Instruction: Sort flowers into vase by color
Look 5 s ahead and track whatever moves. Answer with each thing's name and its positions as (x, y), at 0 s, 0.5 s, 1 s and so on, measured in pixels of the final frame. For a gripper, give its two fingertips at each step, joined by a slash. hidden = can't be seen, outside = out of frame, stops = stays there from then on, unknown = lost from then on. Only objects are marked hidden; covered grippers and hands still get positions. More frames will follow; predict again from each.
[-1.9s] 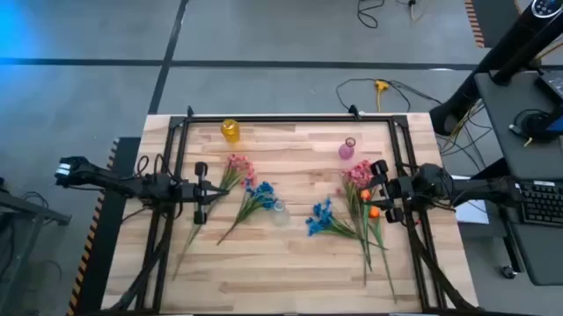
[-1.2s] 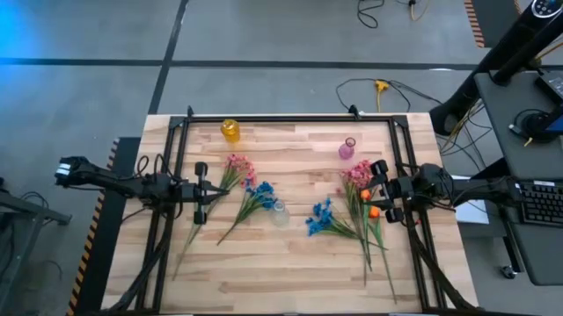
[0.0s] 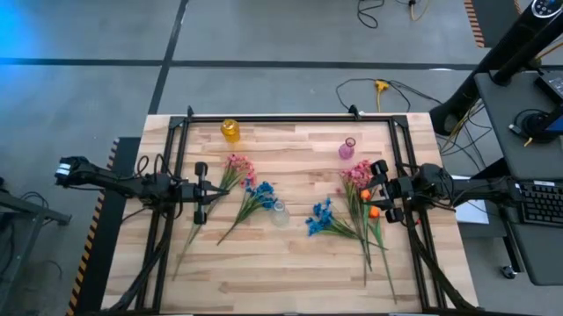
robot's left gripper: (229, 193)/(229, 193) (229, 193)/(229, 193) (228, 193)/(228, 193) (223, 184)/(223, 184) (225, 180)/(225, 180) (242, 189)/(242, 189) (250, 191)/(250, 191) (246, 183)/(246, 183) stops
robot's right gripper: (360, 204)/(357, 194) (360, 204)/(357, 194) (360, 204)/(357, 194) (360, 187)/(356, 178) (350, 194)/(350, 187) (347, 194)/(347, 187) (345, 211)/(346, 203) (351, 212)/(352, 204) (350, 227)/(352, 212) (345, 235)/(349, 217) (340, 236)/(344, 220)

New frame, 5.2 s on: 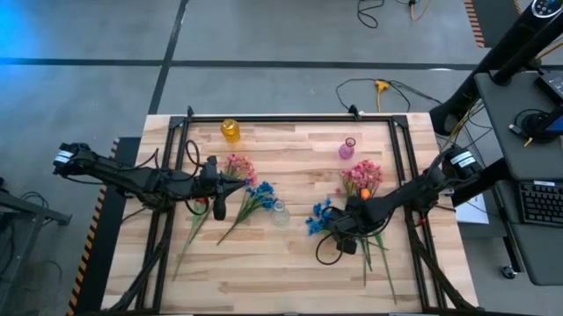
blue flower bunch: (331, 224) (330, 222) (330, 222) (327, 218) (325, 212) (322, 208) (312, 201) (300, 184) (293, 178) (289, 182) (283, 185)
robot's left gripper: (246, 183)/(246, 183) (245, 181)/(245, 181) (245, 181)/(245, 181) (245, 181)/(245, 181) (248, 182)/(248, 182) (240, 189)/(240, 189) (240, 191)/(240, 191) (237, 189)/(237, 189) (235, 187)/(235, 187) stops
robot's right gripper: (340, 236)/(344, 221) (339, 232)/(341, 225) (339, 229)/(339, 228) (330, 225)/(331, 224) (335, 213)/(335, 212) (325, 213)/(325, 211) (306, 209)/(306, 208) (293, 192)/(293, 191) (288, 188)/(288, 187) (284, 190)/(284, 188) (281, 193)/(281, 192)

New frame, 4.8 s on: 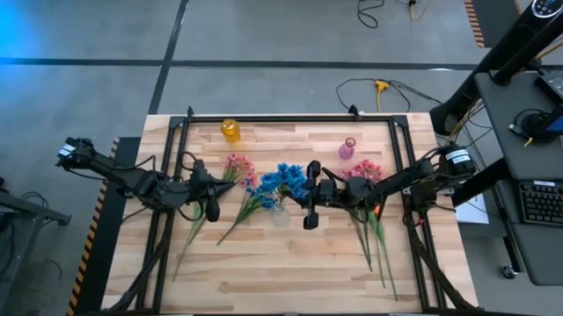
robot's left gripper: (234, 184)/(234, 184) (234, 184)/(234, 184) (234, 184)/(234, 184) (234, 184)/(234, 184) (234, 184)/(234, 184) (234, 184)/(234, 184) (234, 184)/(234, 184) (240, 203)/(240, 203) (218, 213)/(218, 213) (202, 221)/(202, 221) (196, 217)/(198, 218)
robot's right gripper: (282, 191)/(282, 190) (279, 193)/(279, 192) (278, 194)/(278, 192) (278, 197)/(279, 187) (277, 201)/(279, 188) (281, 202)/(283, 187) (289, 202)/(291, 186) (306, 199)/(308, 185) (307, 201)/(309, 187) stops

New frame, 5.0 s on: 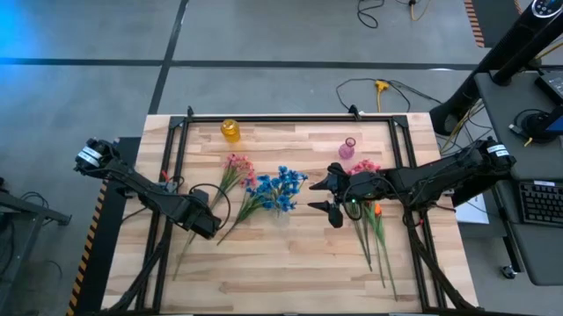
orange tulip: (194, 227) (194, 227) (194, 227) (193, 227) (200, 217) (218, 176) (209, 136) (223, 129) (230, 114) (222, 102) (218, 93)
robot's left gripper: (196, 217)/(198, 218) (191, 214)/(197, 217) (192, 215)/(197, 217) (195, 216)/(195, 216) (205, 207)/(205, 207) (220, 172)/(220, 172) (210, 146)/(210, 146) (231, 151)/(231, 151) (232, 121)/(232, 121) (223, 104)/(223, 104) (220, 97)/(220, 97)

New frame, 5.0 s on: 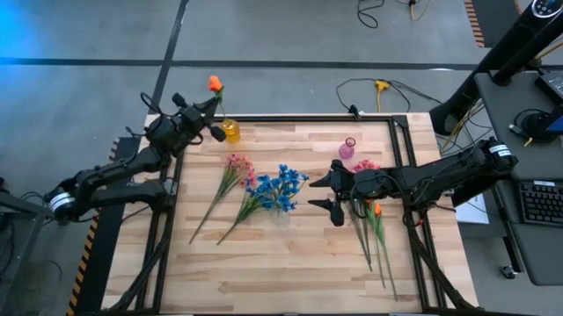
orange tulip: (218, 93) (223, 95) (227, 97) (227, 98) (227, 98) (235, 97) (242, 96) stops
robot's left gripper: (220, 97)/(220, 97) (225, 99)/(225, 99) (230, 102)/(230, 102) (227, 101)/(227, 101) (226, 101)/(229, 103) (226, 104)/(231, 108) (222, 104)/(230, 111) (224, 115)/(232, 122) (237, 146)/(241, 154) (240, 172)/(242, 182) (243, 187)/(245, 197)
robot's right gripper: (308, 200)/(309, 186) (308, 200)/(309, 186) (308, 200)/(309, 186) (308, 200)/(309, 186) (308, 201)/(309, 186) (309, 200)/(310, 185) (311, 201)/(313, 186) (320, 202)/(323, 190) (334, 210)/(339, 200) (350, 214)/(357, 206) (356, 228)/(363, 221)

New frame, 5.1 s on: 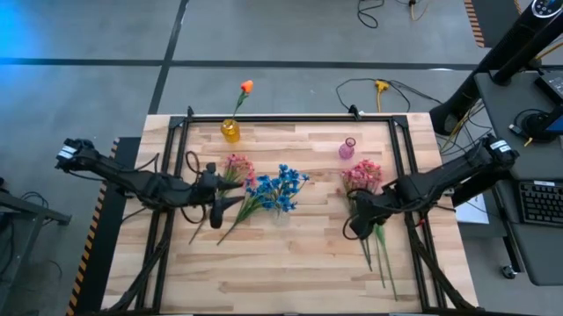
pink flower bunch: (359, 190) (359, 190) (359, 190) (359, 190) (359, 190) (358, 191) (356, 190) (343, 191) (343, 190) (342, 180) (340, 151)
robot's right gripper: (358, 230)/(366, 224) (373, 232)/(383, 227) (371, 223)/(382, 217) (356, 219)/(365, 213) (349, 220)/(358, 213) (346, 221)/(354, 214) (346, 218)/(350, 215) (348, 216)/(348, 216) (349, 212)/(349, 212) (350, 204)/(350, 204) (341, 179)/(341, 179)

